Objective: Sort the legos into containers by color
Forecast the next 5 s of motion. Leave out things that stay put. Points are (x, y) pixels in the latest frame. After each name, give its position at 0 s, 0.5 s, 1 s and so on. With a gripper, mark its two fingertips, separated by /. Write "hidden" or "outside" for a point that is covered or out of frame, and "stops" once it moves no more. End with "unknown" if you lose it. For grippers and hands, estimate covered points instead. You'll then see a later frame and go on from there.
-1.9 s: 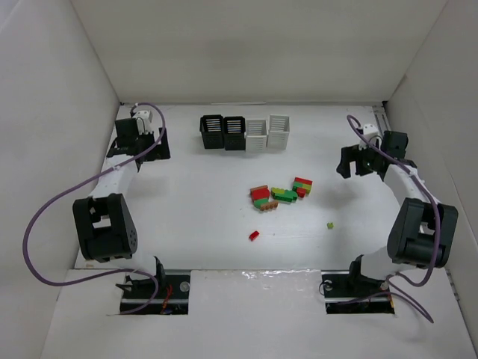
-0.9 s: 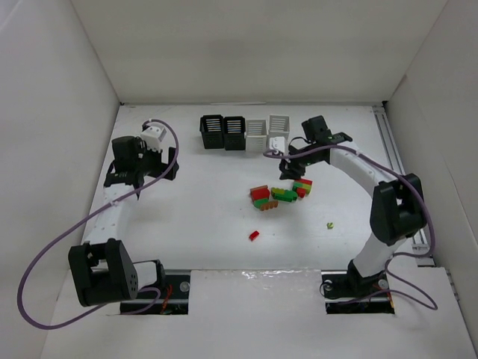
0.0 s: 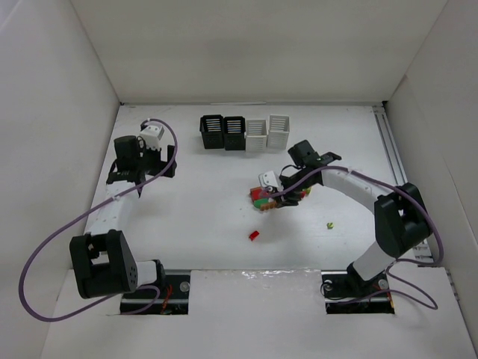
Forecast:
brown studded lego brick: (269, 206) (269, 206) (269, 206) (269, 205) hidden hidden (234, 148) (230, 151) (228, 153) (229, 153) (235, 149)
green lego brick: (261, 202) (261, 202) (261, 202) (261, 202) hidden hidden (235, 146) hidden hidden hidden hidden
large rounded red lego brick: (260, 194) (260, 194) (260, 194) (260, 194) (258, 180) (256, 160) (238, 137) (231, 136) stops
flat brown lego plate: (259, 188) (259, 188) (259, 188) (259, 189) (258, 175) (256, 155) (241, 131) (234, 130) stops
robot's left gripper: (151, 158)/(176, 164) (151, 158)/(177, 162) (151, 159)/(176, 163) (149, 160)/(175, 164) (152, 156)/(177, 160) (182, 150)/(199, 155) (212, 145)/(225, 150) (216, 142)/(229, 144) (221, 142)/(229, 144) (223, 145)/(229, 146) (225, 146)/(229, 147)
robot's right gripper: (277, 207)/(274, 198) (275, 208)/(272, 199) (275, 206)/(272, 197) (273, 206)/(270, 198) (273, 205)/(271, 202) (266, 174)/(266, 171) (243, 152)/(244, 148) (233, 158)/(234, 154) (233, 158)/(234, 154) (235, 157)/(236, 154) (237, 159)/(238, 156)

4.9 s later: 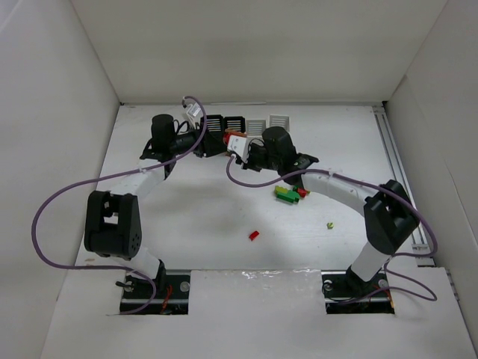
brown studded lego brick: (231, 153) (255, 127) (274, 108) (276, 114) hidden hidden hidden hidden hidden hidden hidden
green lego brick: hidden hidden (215, 113) (211, 111) (213, 120) (225, 152) (235, 164) (239, 164) (238, 158) (232, 139) (226, 120)
large rounded red lego brick: (232, 139) (223, 119) (215, 102) (210, 102) (214, 111) (231, 146) (242, 159) (246, 158) (249, 157) (259, 153) (268, 150)
flat brown lego plate: (236, 133) (225, 112) (215, 94) (210, 93) (215, 103) (235, 140) (248, 154) (251, 152) (253, 150) (262, 147) (272, 144)
robot's left gripper: (224, 146)/(228, 147) (223, 125)/(226, 125) (207, 110)/(212, 111) (200, 108)/(206, 108) (204, 113)/(209, 113) (222, 149)/(225, 155) (231, 159)/(232, 166) (236, 154)/(238, 161) (237, 155)/(239, 161) (236, 161)/(237, 168) (220, 120)/(226, 123)
robot's right gripper: (237, 159)/(237, 155) (241, 168)/(242, 164) (282, 111)/(284, 108) (279, 123)/(281, 121) (274, 127)/(284, 118) (277, 118)/(279, 106) (257, 163)/(252, 148) (255, 167)/(251, 153) (254, 160)/(252, 153) (270, 155)/(270, 149) (273, 153)/(274, 148)

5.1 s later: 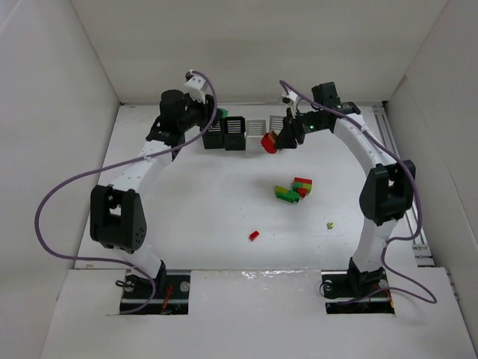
large rounded red lego brick: (269, 144) (267, 138) (265, 132) (260, 132) (249, 138) (246, 142) (245, 144) (245, 147) (236, 152) (236, 99) (236, 111)
flat brown lego plate: (273, 138) (272, 132) (271, 127) (266, 127) (255, 134) (251, 137) (250, 138) (249, 140) (273, 135) (277, 121) (279, 107)
robot's left gripper: (215, 109)/(222, 112) (205, 119)/(213, 119) (202, 116)/(221, 120) (221, 122)/(231, 134) (237, 135)/(242, 151) (240, 136)/(244, 148) (242, 139)/(243, 146) (242, 143)/(243, 149) (232, 150)/(235, 156) (229, 98)/(236, 101) (227, 118)/(234, 119)
robot's right gripper: (273, 146)/(275, 141) (274, 132)/(278, 127) (272, 132)/(276, 127) (266, 135)/(268, 130) (254, 142)/(254, 137) (250, 147)/(249, 140) (250, 147)/(249, 141) (251, 149)/(250, 143) (274, 144)/(274, 139) (275, 130)/(279, 125) (278, 112)/(285, 108)

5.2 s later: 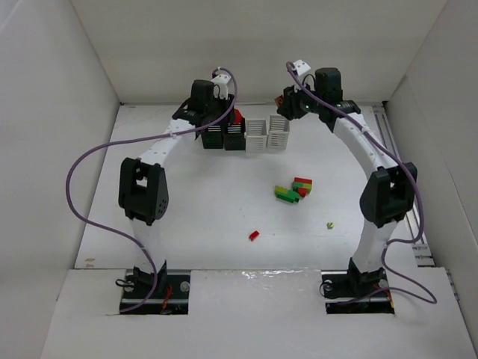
large rounded red lego brick: (235, 117) (235, 133) (234, 140) stops
flat brown lego plate: (280, 101) (279, 106) (279, 108) (278, 108) (277, 111) hidden hidden hidden hidden hidden hidden
robot's left gripper: (228, 116)/(235, 118) (223, 115)/(237, 118) (212, 85)/(237, 90) (206, 88)/(231, 92) (204, 87)/(229, 92) (203, 94)/(228, 100) (226, 163)/(236, 185) (260, 208)/(265, 229) (249, 225)/(261, 239) (252, 232)/(262, 241) (251, 230)/(260, 238)
robot's right gripper: (278, 110)/(284, 106) (277, 114)/(284, 110) (276, 122)/(283, 119) (275, 115)/(282, 113) (271, 120)/(283, 116) (268, 107)/(284, 101) (336, 111)/(356, 110) (340, 126)/(360, 126) (347, 136)/(368, 135) (349, 135)/(371, 134) (352, 139)/(374, 138)

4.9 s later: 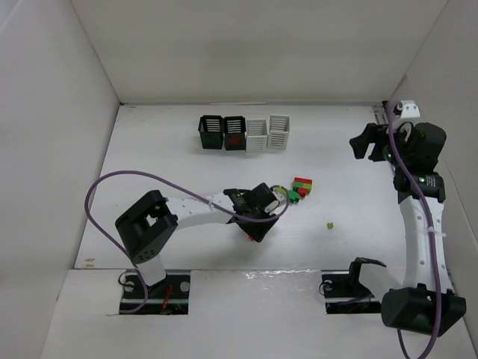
robot's left gripper: (252, 230)/(262, 239) (250, 233)/(254, 237) (262, 202)/(265, 205) (244, 98)/(248, 99) (232, 123)/(235, 124) (231, 124)/(237, 125) (222, 112)/(237, 114) (196, 95)/(217, 100) (173, 108)/(198, 109) stops
robot's right gripper: (351, 139)/(373, 137) (352, 140)/(374, 138) (345, 144)/(366, 142) (330, 139)/(348, 138) (324, 137)/(343, 135) (322, 140)/(344, 138) (319, 159)/(333, 152) (341, 217)/(343, 208) (339, 229)/(336, 219) (332, 234)/(330, 222) (328, 232)/(327, 221)

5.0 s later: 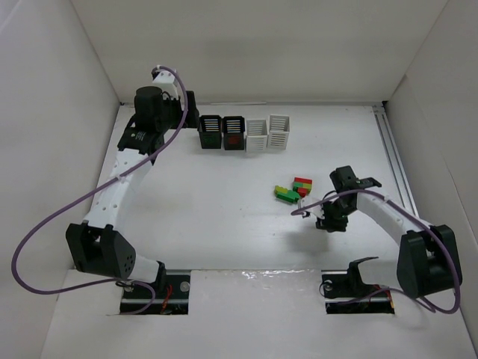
robot's left gripper: (172, 110)/(198, 112) (173, 112)/(199, 113) (175, 113)/(200, 115) (175, 113)/(200, 114) (167, 108)/(192, 108) (166, 107)/(191, 106) (165, 107)/(191, 106) (164, 109)/(192, 108) (165, 109)/(192, 108) (170, 110)/(197, 111) (180, 121)/(206, 125)
robot's right gripper: (328, 232)/(327, 220) (328, 230)/(327, 219) (330, 227)/(328, 221) (325, 219)/(324, 215) (271, 132)/(272, 129) (250, 113)/(252, 111) (255, 112)/(257, 110) (255, 120)/(257, 118) (254, 126)/(258, 123) (257, 127)/(260, 124) (293, 168)/(298, 154)

